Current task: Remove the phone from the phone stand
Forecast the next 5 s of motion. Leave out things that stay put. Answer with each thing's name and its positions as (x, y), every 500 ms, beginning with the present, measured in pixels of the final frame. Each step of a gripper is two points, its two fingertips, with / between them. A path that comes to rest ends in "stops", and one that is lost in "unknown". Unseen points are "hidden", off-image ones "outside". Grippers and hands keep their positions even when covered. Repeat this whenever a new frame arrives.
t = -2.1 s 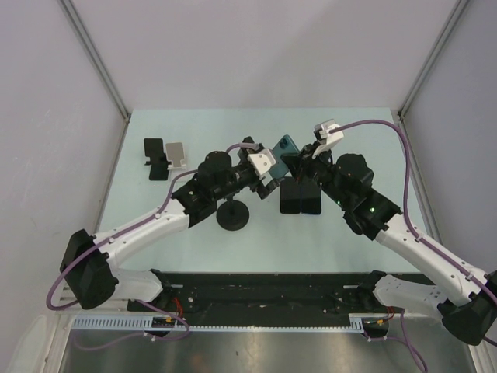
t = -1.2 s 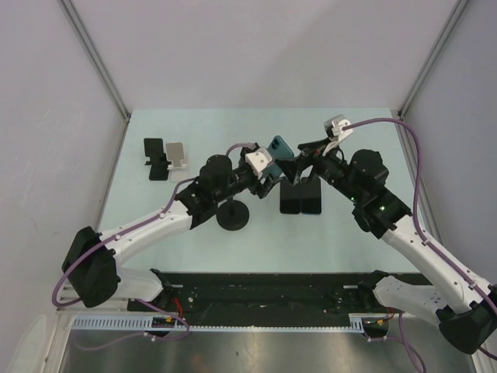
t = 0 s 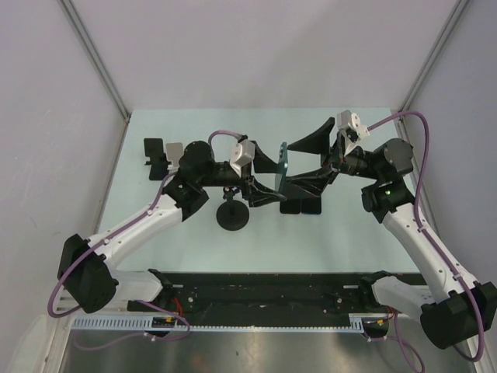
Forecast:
teal phone with black screen: (282, 167) (284, 169) (285, 169) (290, 167) (308, 163) (328, 169) (338, 191) (335, 192) stops
robot's left gripper: (287, 173)/(287, 197) (290, 175)/(289, 199) (290, 174)/(290, 198) (291, 175)/(291, 198) (253, 149)/(269, 172) (196, 148)/(225, 155) (190, 164)/(219, 170) (192, 164)/(221, 171) stops
robot's right gripper: (285, 177)/(288, 146) (283, 182)/(282, 150) (281, 183)/(278, 152) (281, 176)/(280, 154) (303, 157)/(310, 144) (326, 161)/(344, 162) (330, 182)/(348, 183) (326, 184)/(344, 186) (324, 185)/(344, 187) (328, 181)/(350, 183) (353, 185)/(375, 189)

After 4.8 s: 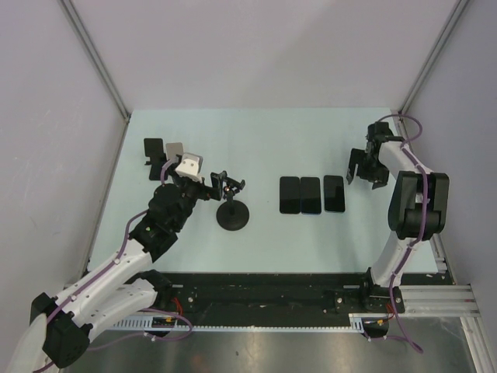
robot's left gripper: (194, 164)/(223, 172) (194, 164)/(223, 172) (195, 163)/(223, 172) (194, 163)/(222, 171) (195, 163)/(223, 171) (195, 164)/(223, 173) (195, 164)/(223, 173) (195, 164)/(223, 173) (201, 169)/(228, 173) (210, 177)/(237, 172) (226, 177)/(234, 176)
robot's right gripper: (350, 183)/(372, 187) (348, 190)/(371, 192) (342, 190)/(365, 191) (342, 190)/(367, 191) (332, 164)/(356, 165) (326, 167)/(349, 167) (327, 173)/(350, 174) (327, 173)/(351, 174) (327, 151)/(353, 152) (323, 175)/(351, 172) (322, 191)/(349, 185)

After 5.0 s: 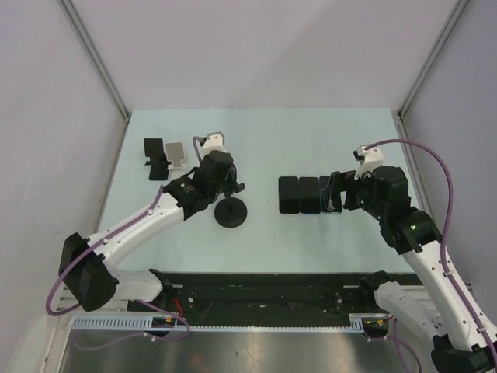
black round-base phone stand: (231, 205) (232, 191) (232, 191) (232, 191) (233, 191) (243, 189) (207, 172) (201, 159) (205, 153) stops
robot's left gripper: (227, 176)/(234, 175) (236, 169)/(240, 172) (220, 155)/(243, 164) (212, 173)/(239, 167) (225, 185)/(243, 178) (228, 181)/(228, 181) (190, 153)/(190, 153) (190, 138)/(190, 138) (188, 135)/(188, 135) (187, 137)/(189, 137) (174, 135)/(195, 133)

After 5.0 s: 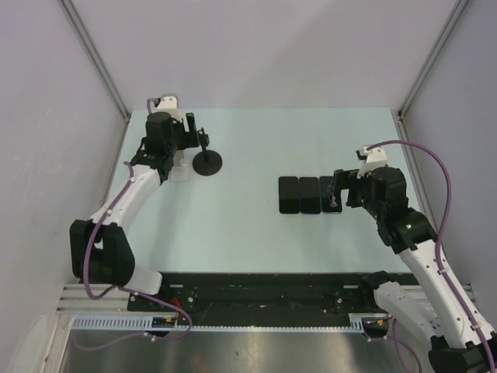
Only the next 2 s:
robot's left gripper: (171, 134)/(195, 132) (125, 145)/(155, 135) (88, 198)/(115, 183) (91, 208)/(116, 189) (94, 210)/(119, 191)
robot's right gripper: (329, 187)/(358, 183) (359, 180)/(391, 183) (381, 184)/(413, 193) stops

